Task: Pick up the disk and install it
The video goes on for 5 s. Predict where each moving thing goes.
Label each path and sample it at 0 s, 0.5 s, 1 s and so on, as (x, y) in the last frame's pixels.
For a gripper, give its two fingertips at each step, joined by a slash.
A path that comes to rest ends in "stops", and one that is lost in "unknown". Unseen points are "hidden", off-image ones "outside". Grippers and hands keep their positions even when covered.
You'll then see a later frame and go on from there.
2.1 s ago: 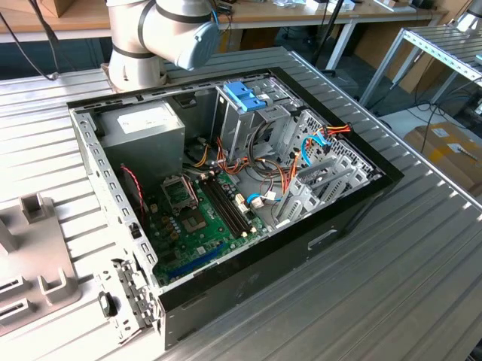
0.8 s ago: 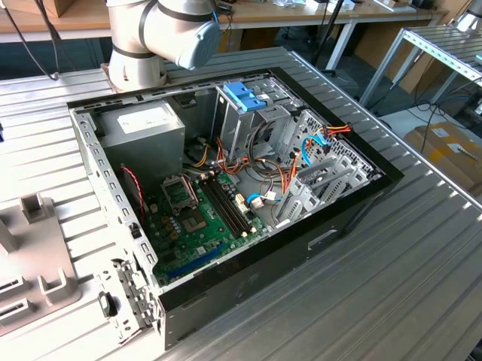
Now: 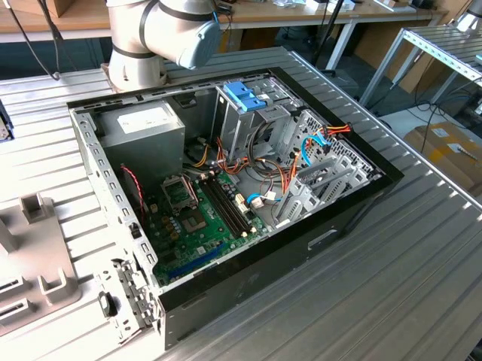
hard disk in blue caddy: (5, 124) (5, 123) (6, 122) (6, 121) (7, 119) (7, 117) (8, 114) (9, 110) (9, 109) (9, 107) (10, 105)

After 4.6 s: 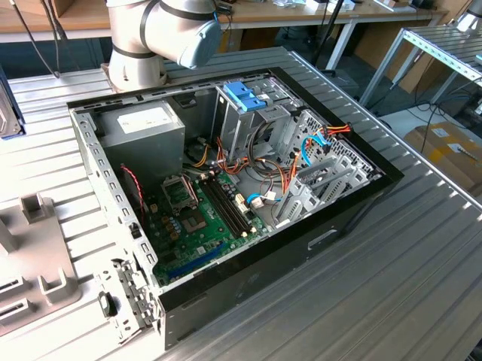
hard disk in blue caddy: (9, 107) (10, 104) (10, 102) (11, 99) (12, 97) (15, 88) (20, 79) (26, 72) (30, 70) (34, 68) (37, 68)
gripper: outside outside outside outside outside outside outside outside outside (8, 34)/(12, 46) (17, 33)/(21, 45)

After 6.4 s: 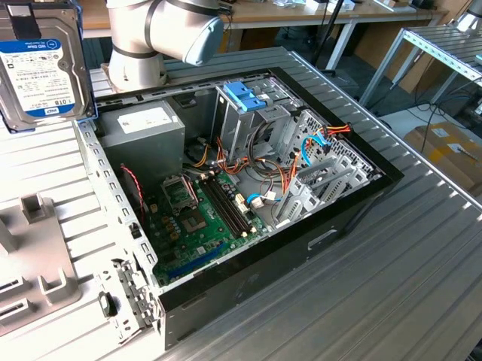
hard disk in blue caddy: (44, 66) (48, 65) (52, 64) (57, 63) (63, 63) (69, 62) (75, 61) (80, 61) (86, 60) stops
gripper: (29, 32)/(34, 44) (33, 32)/(38, 43) (41, 31)/(46, 42) (49, 31)/(54, 41) (59, 30)/(64, 40) (68, 29)/(73, 40) (77, 28)/(83, 39) (86, 28)/(92, 38) stops

